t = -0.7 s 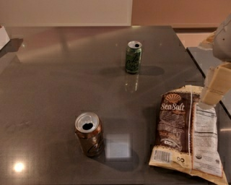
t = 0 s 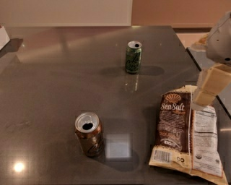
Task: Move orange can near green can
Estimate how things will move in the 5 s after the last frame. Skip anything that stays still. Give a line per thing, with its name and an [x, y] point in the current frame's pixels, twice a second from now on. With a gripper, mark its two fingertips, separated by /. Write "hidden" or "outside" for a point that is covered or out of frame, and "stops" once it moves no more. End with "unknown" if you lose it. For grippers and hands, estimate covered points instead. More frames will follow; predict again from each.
orange soda can: [90, 134] [90, 134] [90, 134] [90, 134] [90, 134] [90, 134] [91, 130] [98, 118] [114, 96] [131, 77] [143, 67]
robot gripper: [192, 47]/[196, 107] [166, 60]/[172, 120] [140, 72]/[148, 132] [121, 84]/[131, 140] [103, 95]/[114, 148] [88, 108]/[98, 148] [89, 110]/[94, 138] [97, 101]/[100, 125] [115, 81]/[115, 102] [133, 62]/[131, 80] [145, 54]/[142, 69]

